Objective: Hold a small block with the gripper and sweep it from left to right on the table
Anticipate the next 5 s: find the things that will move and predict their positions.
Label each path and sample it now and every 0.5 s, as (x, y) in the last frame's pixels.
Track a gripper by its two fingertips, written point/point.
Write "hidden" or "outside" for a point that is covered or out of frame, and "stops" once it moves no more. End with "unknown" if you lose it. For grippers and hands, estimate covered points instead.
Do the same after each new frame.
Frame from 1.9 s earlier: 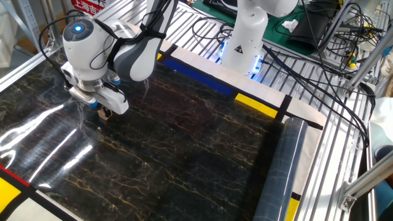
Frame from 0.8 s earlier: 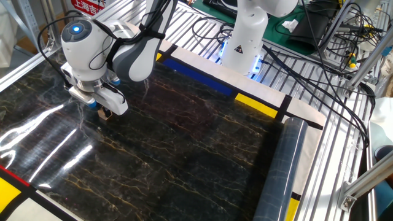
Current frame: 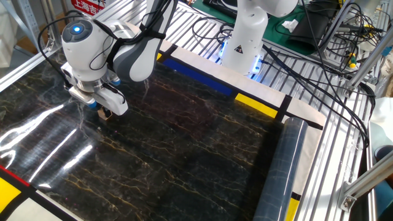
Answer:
small wooden block: (105, 114) (105, 114) (107, 114) (110, 113) (112, 113) (115, 112) (115, 112) (115, 113) (115, 114) (117, 115) (123, 118)
gripper: (102, 112)/(108, 115) (102, 112)/(108, 115) (105, 111)/(110, 115) (111, 110)/(117, 114) (113, 110)/(118, 113) (113, 110)/(118, 113) (113, 110)/(118, 113) (113, 111)/(118, 114) (113, 112)/(119, 115) (115, 113)/(121, 116) (122, 116)/(128, 119)

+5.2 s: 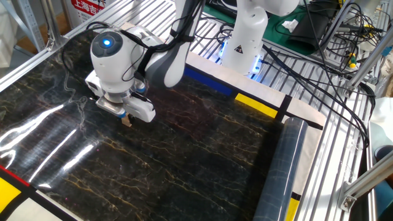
small wooden block: (127, 120) (125, 120) (118, 118) (114, 118) (117, 119) (128, 124) (144, 129) (149, 129) (147, 129) stops
gripper: (125, 118)/(131, 121) (126, 118)/(131, 121) (117, 116)/(122, 119) (113, 117)/(119, 120) (113, 117)/(119, 120) (124, 121)/(130, 124) (141, 126)/(146, 130) (147, 126)/(153, 130) (146, 127)/(152, 130) stops

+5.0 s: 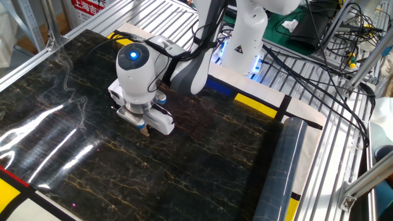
small wooden block: (146, 130) (146, 130) (149, 133) (153, 136) (163, 142) (159, 142) (155, 142) (150, 141) (158, 143) (163, 144) (172, 145)
gripper: (144, 128)/(149, 131) (144, 128)/(149, 131) (143, 128)/(149, 131) (150, 133)/(156, 136) (161, 140)/(167, 143) (156, 141)/(162, 144) (149, 138)/(155, 141) (147, 138)/(153, 141) (154, 140)/(160, 143) (167, 142)/(173, 146) (169, 143)/(175, 146)

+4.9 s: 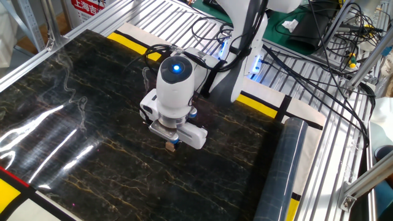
small wooden block: (171, 145) (176, 145) (181, 144) (185, 144) (174, 143) (174, 144) (174, 144) (174, 144) (179, 147) (188, 153) (193, 155)
gripper: (169, 143)/(175, 146) (176, 142)/(182, 145) (190, 141)/(196, 145) (182, 140)/(188, 144) (172, 140)/(178, 144) (172, 141)/(178, 144) (172, 141)/(178, 144) (172, 141)/(178, 144) (177, 144)/(183, 148) (186, 150)/(192, 153) (190, 152)/(197, 155)

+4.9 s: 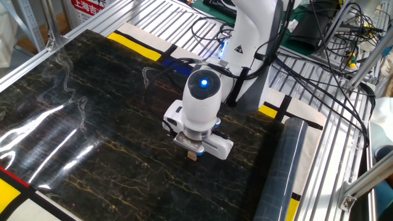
small wooden block: (193, 155) (192, 155) (182, 152) (177, 150) (181, 152) (190, 155) (203, 158) (212, 161) stops
gripper: (190, 152)/(196, 155) (190, 152)/(196, 155) (185, 151)/(191, 154) (173, 147)/(179, 150) (175, 148)/(181, 151) (191, 153)/(198, 156) (208, 158)/(214, 162) (209, 159)/(216, 162) (209, 159)/(215, 163) stops

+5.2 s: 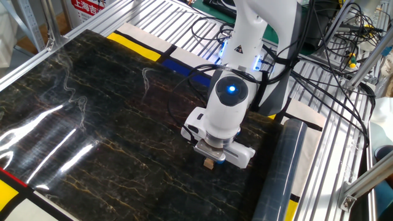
small wooden block: (209, 163) (205, 163) (200, 161) (194, 160) (194, 158) (194, 156) (195, 149) (196, 151) stops
gripper: (207, 160)/(213, 164) (203, 160)/(209, 164) (195, 158)/(201, 161) (191, 157)/(197, 160) (191, 157)/(197, 160) (191, 155)/(198, 158) (192, 145)/(199, 148) (193, 149)/(199, 152) stops

